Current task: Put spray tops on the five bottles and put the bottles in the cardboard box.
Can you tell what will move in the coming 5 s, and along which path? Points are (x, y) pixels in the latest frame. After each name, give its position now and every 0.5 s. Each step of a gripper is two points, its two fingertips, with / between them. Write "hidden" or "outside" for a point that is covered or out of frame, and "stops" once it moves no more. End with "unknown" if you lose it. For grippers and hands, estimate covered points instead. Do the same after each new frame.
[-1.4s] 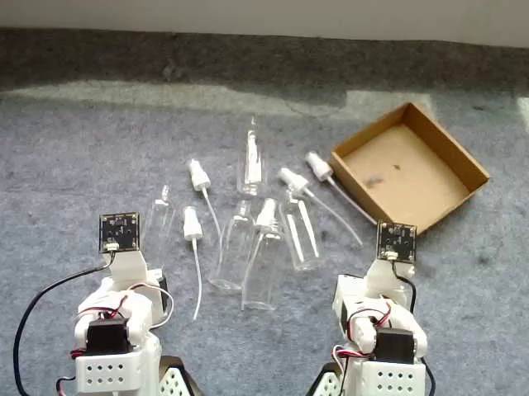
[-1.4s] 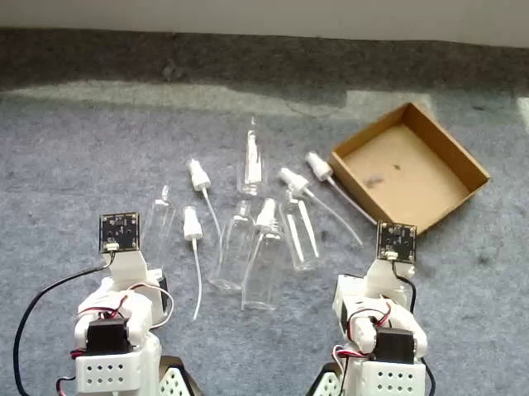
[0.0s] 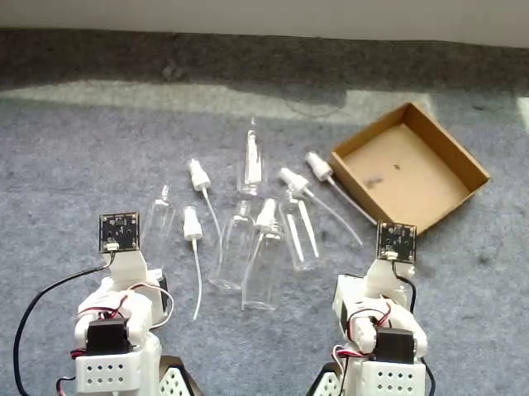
clear plastic bottle: (299, 232) (299, 232) (299, 232) (299, 232) (299, 232) (299, 232) (300, 233) (302, 230) (304, 226) (312, 199) (335, 247)
right gripper: (369, 272)/(375, 273) (369, 252)/(376, 252) (370, 232)/(377, 232) (376, 216)/(384, 215) (341, 209)/(357, 205) (288, 215)/(317, 206) (280, 225)/(314, 214) (283, 220)/(315, 211) (288, 212)/(317, 205) (293, 181)/(325, 173) (316, 228)/(349, 220)

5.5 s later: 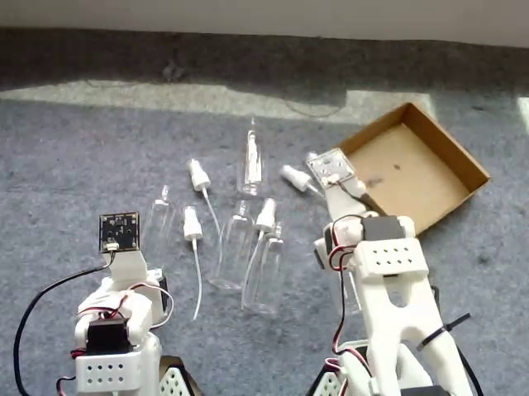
clear plastic bottle: (343, 275) (341, 274) (339, 273) (343, 258) hidden hidden (350, 236) (346, 232) (344, 233) (351, 233) (355, 233)
left gripper: (132, 266)/(139, 266) (132, 266)/(139, 266) (132, 266)/(139, 266) (132, 266)/(139, 266) (133, 265)/(140, 265) (135, 259)/(141, 261) (133, 245)/(140, 248) (135, 236)/(144, 243) (153, 227)/(175, 243) (173, 224)/(198, 239) (182, 224)/(209, 235)
right gripper: (324, 259)/(355, 250) (322, 261)/(353, 251) (319, 264)/(350, 253) (321, 244)/(353, 233) (323, 231)/(358, 221) (324, 229)/(362, 219) (323, 228)/(362, 221) (319, 228)/(359, 222) (318, 230)/(359, 224) (326, 229)/(366, 224) (331, 228)/(371, 224)

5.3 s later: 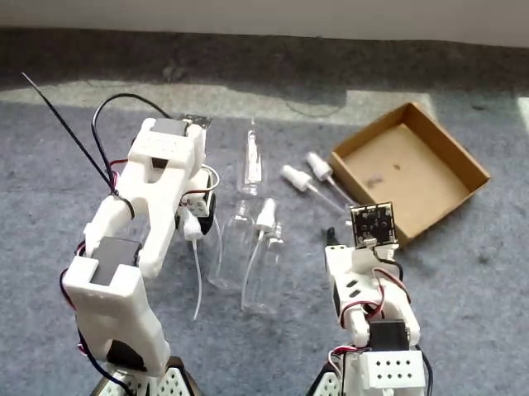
clear plastic bottle: (355, 233) (355, 233) (355, 233) (341, 225) (322, 218) (299, 221) (281, 224) (282, 224) (282, 225) (287, 226) (296, 226)
white spray top with tube: (194, 244) (191, 245) (191, 247) (200, 225) (211, 196) (243, 164) (269, 137) (273, 136) (269, 149) (272, 177) (278, 199)
clear plastic bottle: (268, 271) (268, 271) (268, 271) (267, 271) (265, 270) (258, 269) (251, 267) (251, 267) (251, 267) (254, 268) (259, 270)
left gripper: (176, 225)/(205, 233) (179, 226)/(203, 232) (185, 228)/(205, 234) (193, 203)/(212, 209) (201, 171)/(221, 176) (232, 141)/(260, 151) (257, 117)/(291, 130) (258, 114)/(293, 123) (254, 132)/(288, 139) (257, 163)/(287, 169) (261, 183)/(291, 190)
right gripper: (331, 228)/(371, 224) (331, 228)/(371, 224) (331, 228)/(371, 224) (316, 219)/(357, 213) (297, 211)/(339, 202) (274, 217)/(313, 204) (256, 223)/(292, 205) (256, 224)/(293, 205) (257, 227)/(293, 205) (264, 228)/(298, 204) (274, 229)/(304, 202)

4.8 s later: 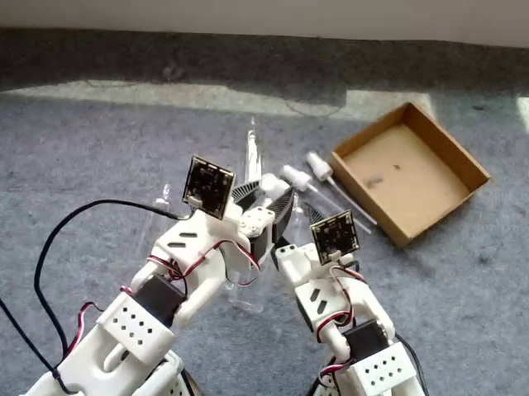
clear plastic bottle: (296, 226) (297, 226) (299, 226) (299, 225) (300, 225) (301, 225) (305, 222) (305, 221) (305, 221) (318, 217) (351, 208)
white spray top with tube: (279, 196) (278, 202) (278, 204) (280, 203) (283, 203) (281, 202) (289, 199) (290, 197) (290, 197) (306, 192) (347, 179)
left gripper: (263, 181)/(293, 187) (259, 187)/(290, 194) (258, 187)/(289, 196) (260, 187)/(291, 196) (262, 188)/(297, 198) (254, 193)/(304, 208) (249, 202)/(298, 218) (225, 203)/(260, 216) (179, 197)/(197, 199) (156, 209)/(173, 211) (166, 227)/(176, 229)
right gripper: (274, 229)/(305, 203) (274, 230)/(302, 201) (275, 230)/(300, 198) (275, 229)/(301, 197) (276, 229)/(302, 198) (277, 227)/(303, 198) (281, 218)/(312, 195) (281, 216)/(312, 195) (281, 216)/(312, 195) (295, 210)/(328, 192) (329, 196)/(367, 186)

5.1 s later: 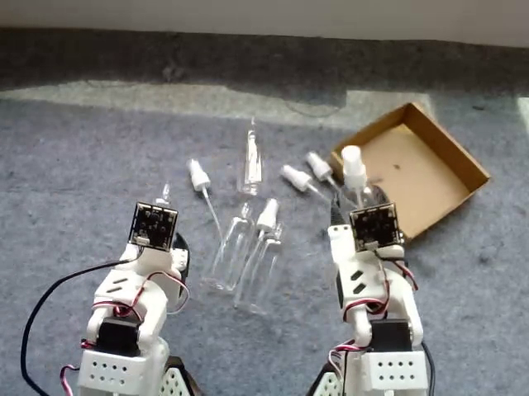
clear plastic bottle: (357, 206) (360, 195) (363, 183) (320, 192) (295, 203) (291, 204) (292, 205) (288, 206) (293, 208) stops
white spray top with tube: (355, 177) (359, 163) (362, 150) (314, 160) (286, 172) (291, 171) (291, 165) (301, 158) stops
left gripper: (169, 230)/(177, 233) (169, 230)/(177, 233) (169, 230)/(177, 233) (210, 233)/(220, 240) (260, 242)/(273, 258) (271, 241)/(285, 260) (278, 253)/(293, 271) (278, 253)/(293, 271) (288, 262)/(302, 281) (289, 256)/(302, 275) (286, 254)/(300, 273)
right gripper: (336, 193)/(374, 185) (336, 178)/(379, 169) (336, 164)/(383, 153) (289, 175)/(334, 155) (262, 189)/(304, 164) (262, 188)/(307, 168) (264, 189)/(313, 175) (267, 184)/(317, 180) (272, 186)/(319, 183) (277, 188)/(322, 185) (273, 185)/(319, 180)

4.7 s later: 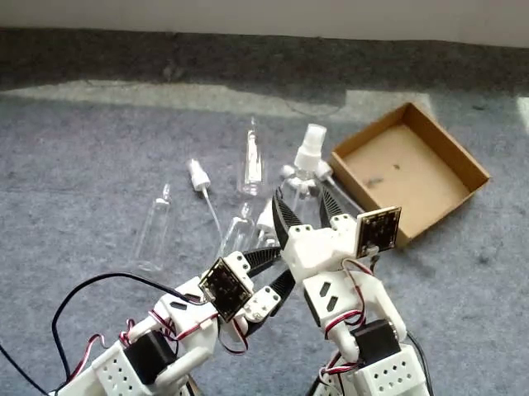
clear plastic bottle: (296, 210) (292, 208) (303, 201) (322, 192) (345, 183) (381, 176) (404, 158) (402, 149) (409, 124) (414, 115) (414, 113)
white spray top with tube: (307, 161) (300, 158) (316, 160) (346, 164) (376, 166) (404, 156) (423, 136) (417, 127) (428, 101) (431, 90) (431, 87)
left gripper: (284, 248)/(298, 267) (288, 257)/(302, 277) (284, 256)/(297, 273) (274, 248)/(287, 259) (263, 239)/(276, 245) (245, 226)/(257, 231) (234, 219)/(246, 222) (234, 219)/(246, 222) (234, 219)/(246, 222) (234, 221)/(245, 225) (234, 222)/(245, 226)
right gripper: (277, 188)/(322, 186) (270, 183)/(317, 177) (283, 177)/(330, 171) (307, 169)/(355, 166) (334, 161)/(381, 162) (369, 156)/(409, 162) (392, 142)/(427, 150) (386, 136)/(421, 142) (398, 111)/(430, 120) (402, 99)/(432, 109) (401, 97)/(434, 107)

